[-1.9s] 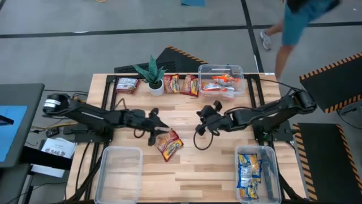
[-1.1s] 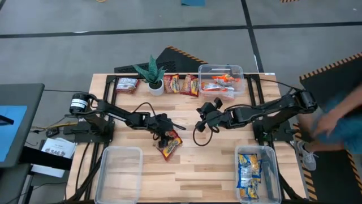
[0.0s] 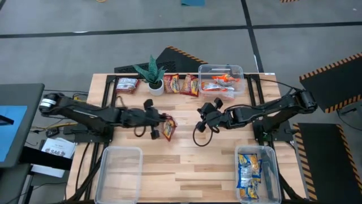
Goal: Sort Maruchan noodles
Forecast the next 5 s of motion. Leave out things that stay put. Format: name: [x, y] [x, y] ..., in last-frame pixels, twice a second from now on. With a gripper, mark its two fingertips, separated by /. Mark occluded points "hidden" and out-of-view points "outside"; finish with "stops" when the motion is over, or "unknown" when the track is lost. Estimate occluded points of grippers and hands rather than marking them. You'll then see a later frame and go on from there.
red Maruchan noodle packet: [168, 126] [151, 145] [135, 164] [127, 171] [129, 168] stops
red Maruchan noodle packet: [127, 85] [127, 85] [127, 85] [127, 85] [127, 85] [127, 85] [127, 85] [127, 85] [129, 85] [130, 86] [133, 95]
robot's left gripper: [168, 117]/[168, 117] [147, 125]/[147, 125] [129, 158]/[129, 158] [130, 162]/[130, 164] [143, 137]/[142, 143] [138, 98]/[142, 101] [131, 90]/[135, 91] [129, 85]/[129, 85] [130, 85]/[130, 85] [134, 92]/[134, 92] [135, 104]/[135, 104]

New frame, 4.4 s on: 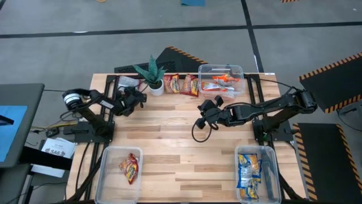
red Maruchan noodle packet: [129, 84] [133, 94] [136, 103] [139, 110] [139, 110] hidden hidden hidden [149, 115] [170, 127] [170, 127]
robot's left gripper: [133, 90]/[133, 90] [135, 101]/[135, 101] [139, 120]/[139, 120] [151, 126]/[151, 126] [145, 118]/[145, 119] [143, 114]/[142, 122] [142, 110]/[141, 118] [141, 113]/[141, 114] [149, 108]/[149, 108] [148, 118]/[148, 118] [153, 122]/[153, 122]
robot's right gripper: [197, 107]/[198, 106] [197, 107]/[198, 106] [197, 107]/[198, 106] [197, 107]/[198, 106] [197, 107]/[198, 106] [197, 107]/[198, 106] [197, 107]/[198, 106] [197, 107]/[198, 106] [197, 107]/[198, 106] [197, 109]/[198, 107] [180, 121]/[180, 119]

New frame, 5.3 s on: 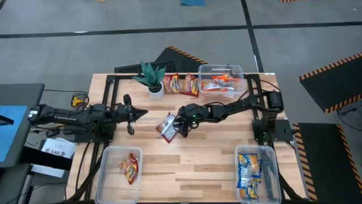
red Maruchan noodle packet: [170, 127] [170, 127] [171, 130] [172, 133] [164, 141] [150, 154] [141, 164] [132, 174] [124, 184] stops
robot's left gripper: [148, 111]/[148, 111] [147, 110]/[147, 110] [147, 110]/[147, 110] [146, 108]/[146, 108] [139, 99]/[139, 99] stops
robot's right gripper: [173, 126]/[175, 122] [171, 125]/[175, 117] [172, 128]/[175, 120] [175, 126]/[175, 126] [166, 136]/[166, 136] [156, 147]/[156, 147] [136, 155]/[136, 155] [130, 159]/[129, 155] [142, 150]/[140, 140] [172, 120]/[174, 111] [181, 98]/[187, 91]

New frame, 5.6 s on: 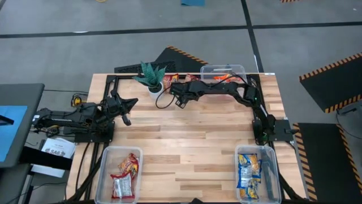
red Maruchan noodle packet: [191, 84] [191, 87] [191, 90] [188, 98] [172, 127] [147, 142] [138, 160] [129, 168] [128, 170] [131, 170] [132, 169]
robot's right gripper: [185, 96]/[189, 89] [186, 92]/[191, 85] [190, 94]/[193, 89] [187, 100]/[187, 100] [173, 128]/[173, 128] [154, 146]/[154, 146] [147, 156]/[147, 156] [135, 167]/[135, 167] [131, 164]/[128, 159] [154, 145]/[152, 135] [165, 108]/[168, 102]

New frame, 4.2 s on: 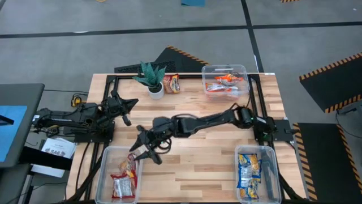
robot's right gripper: [134, 160]/[130, 151] [161, 132]/[160, 123] [165, 95]/[168, 92] [171, 90]/[171, 90] [172, 89]/[172, 89] [174, 95]/[174, 95] [178, 107]/[178, 107] [173, 87]/[173, 87] [171, 84]/[171, 84] [171, 85]/[171, 85] [174, 95]/[174, 95]

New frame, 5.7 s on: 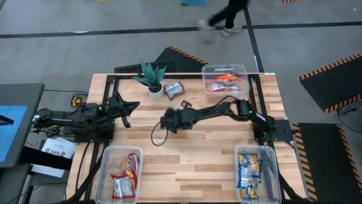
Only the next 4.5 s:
red Maruchan noodle packet: [174, 90] [174, 90] [174, 90] [173, 105] [169, 138] [168, 152] [168, 151] [167, 152] [160, 153] [149, 155]
robot's right gripper: [179, 110]/[179, 109] [171, 90]/[171, 90] [172, 88]/[172, 88] [175, 106]/[175, 106] [164, 149]/[164, 149] [165, 142]/[165, 140] [170, 150]/[168, 140] [170, 150]/[168, 140] [175, 140]/[175, 140] [153, 146]/[153, 146]

